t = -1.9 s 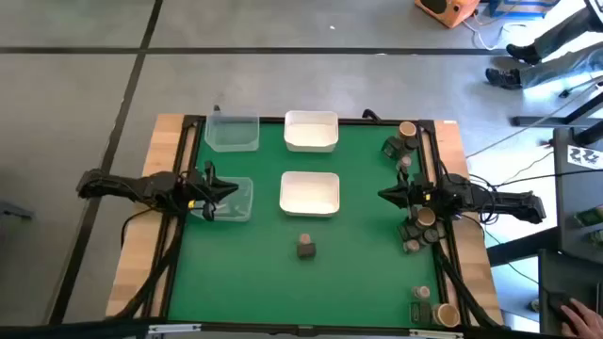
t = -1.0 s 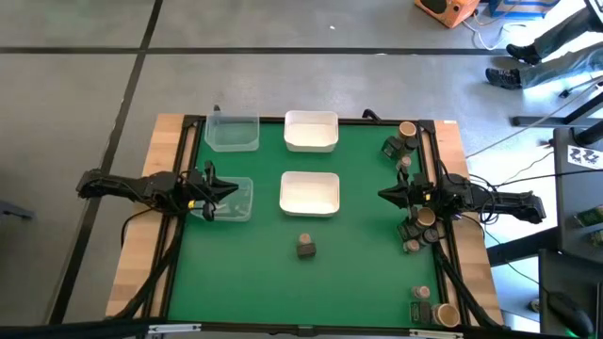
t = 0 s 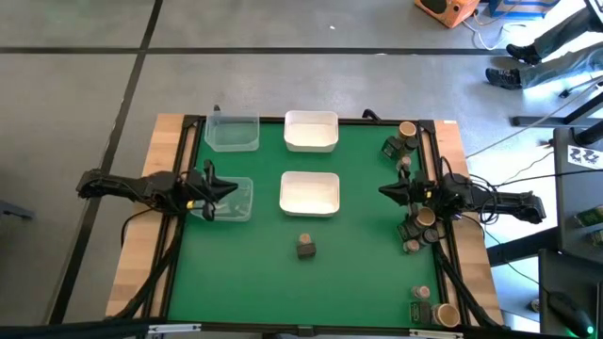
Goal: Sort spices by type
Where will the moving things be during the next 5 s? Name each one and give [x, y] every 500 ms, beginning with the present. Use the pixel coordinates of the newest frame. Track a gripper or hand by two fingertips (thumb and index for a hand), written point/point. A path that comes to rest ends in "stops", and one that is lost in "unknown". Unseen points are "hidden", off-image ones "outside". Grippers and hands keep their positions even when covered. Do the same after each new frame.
dark spice box: [306, 250] [306, 250] [306, 250] [306, 250] [306, 250] [306, 250] [307, 249] [307, 247] [307, 245] [316, 196] [324, 148]
small spice jar with tan lid: [304, 241] [304, 241] [304, 241] [304, 241] [304, 241] [304, 241] [302, 239] [299, 236] [297, 234] [292, 235] [287, 236]
robot's right gripper: [379, 189]/[378, 188] [377, 187]/[377, 187] [351, 207]/[350, 206] [323, 234]/[323, 233] [312, 250]/[309, 236] [310, 260]/[304, 243] [307, 256]/[304, 239] [306, 252]/[304, 244] [308, 246]/[306, 238] [320, 191]/[322, 182] [325, 141]/[329, 133]

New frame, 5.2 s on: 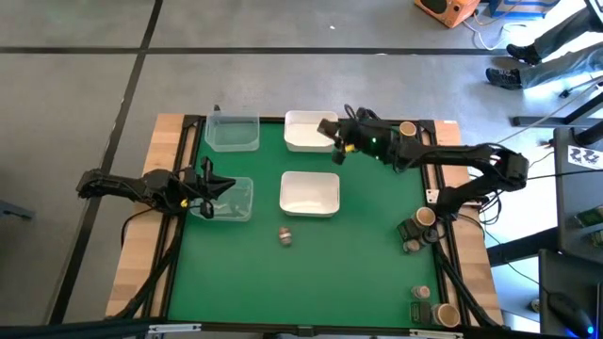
dark spice box: [328, 128] [322, 115] [318, 122] [318, 125] [318, 126] stops
human hand: outside [352, 331]/[359, 321] [343, 326]/[351, 312] [343, 326]/[351, 311] [344, 325]/[352, 310] [346, 324]/[354, 307] [352, 327]/[361, 311] outside outside outside outside
robot's left gripper: [235, 181]/[235, 182] [235, 181]/[235, 182] [235, 181]/[235, 182] [235, 181]/[235, 182] [235, 181]/[235, 182] [235, 181]/[236, 182] [235, 181]/[235, 182] [235, 181]/[235, 182] [238, 184]/[238, 185] [246, 188]/[246, 189] [249, 190]/[249, 191]
robot's right gripper: [325, 129]/[329, 122] [319, 116]/[323, 110] [316, 125]/[319, 119] [316, 128]/[319, 122] [316, 128]/[320, 122] [319, 125]/[323, 119] [318, 124]/[325, 113] [344, 131]/[351, 118] [381, 148]/[391, 137] [388, 145]/[400, 137] [385, 148]/[396, 140]

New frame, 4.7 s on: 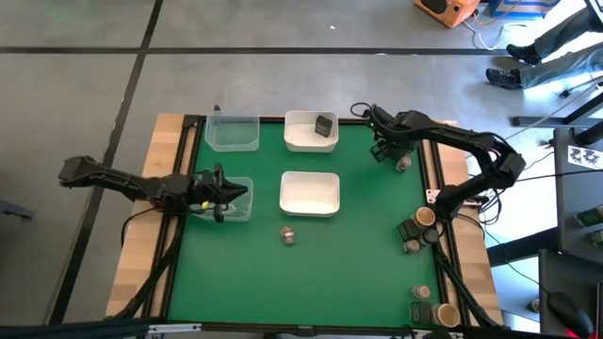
dark spice box: [393, 148] [393, 148] hidden hidden hidden hidden hidden [332, 131] [317, 128] [315, 127] [319, 134]
robot's right gripper: [388, 146]/[399, 139] [385, 148]/[396, 140] [379, 151]/[389, 142] [364, 153]/[372, 143] [372, 149]/[380, 138] [373, 157]/[380, 147] [373, 155]/[377, 150] [346, 138]/[349, 132] [320, 132]/[324, 126] [319, 130]/[322, 124] [323, 138]/[326, 132]

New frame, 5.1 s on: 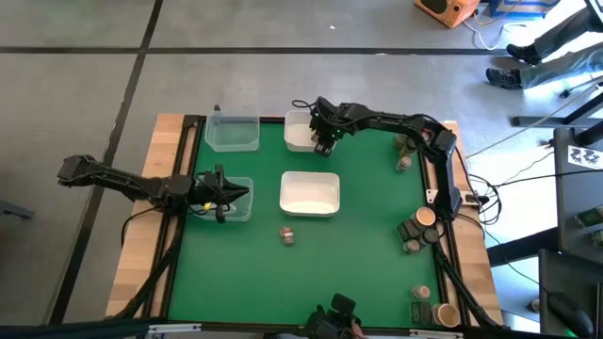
small spice jar with tan lid: [403, 164] [403, 164] [403, 164] [403, 164] hidden hidden hidden hidden hidden hidden [325, 182]
robot's right gripper: [323, 139]/[326, 133] [323, 142]/[328, 132] [331, 145]/[336, 131] [356, 165]/[362, 151] [395, 162]/[408, 156] [401, 161]/[415, 157] [398, 163]/[412, 159] [398, 161]/[407, 158] [389, 159]/[397, 156] [354, 160]/[361, 154] [329, 176]/[332, 167]

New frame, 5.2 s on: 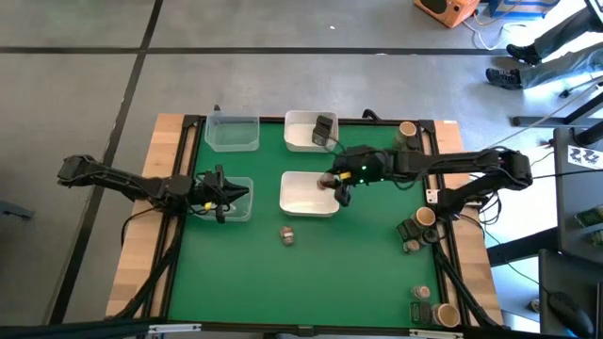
small spice jar with tan lid: [286, 235] [286, 235] [286, 235] [286, 235] [286, 235] [286, 235] hidden hidden hidden [303, 227] [307, 233]
robot's left gripper: [249, 190]/[249, 191] [249, 191]/[249, 191] [249, 191]/[249, 191] [249, 189]/[249, 190] [255, 187]/[254, 201] [287, 214]/[283, 231] [296, 235]/[285, 246] [294, 236]/[282, 244] [292, 237]/[286, 240] [296, 236]/[293, 238] [298, 230]/[296, 237]
robot's right gripper: [322, 183]/[325, 174] [318, 192]/[321, 182] [321, 192]/[324, 182] [318, 192]/[323, 177] [320, 223]/[321, 204] [329, 240]/[332, 222] [337, 243]/[343, 226] stops

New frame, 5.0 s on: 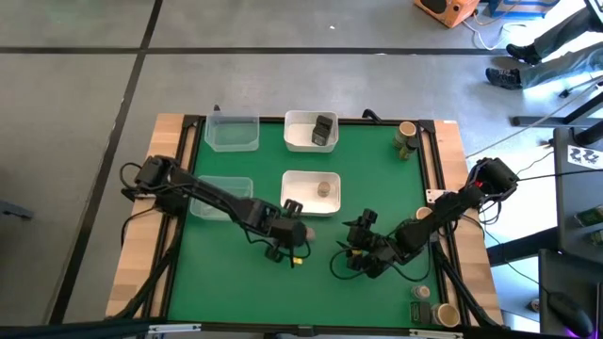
small spice jar with tan lid: [307, 234] hidden hidden hidden hidden [310, 188] hidden hidden hidden [309, 187] [309, 187]
robot's left gripper: [299, 229]/[296, 237] [312, 226]/[309, 240] [313, 228]/[310, 242] [313, 231]/[311, 240] [315, 216]/[313, 227] [313, 181]/[314, 191] [313, 184]/[314, 194] [313, 184]/[314, 194] [312, 181]/[314, 197] [287, 192]/[289, 210] [276, 211]/[276, 228]
robot's right gripper: [337, 241]/[343, 224] [337, 241]/[343, 224] [337, 241]/[343, 224] [337, 240]/[343, 223] [337, 240]/[343, 223] [337, 240]/[343, 223] [337, 240]/[343, 223] [337, 240]/[343, 223] [337, 240]/[343, 223] [335, 240]/[342, 223] [354, 250]/[361, 233]

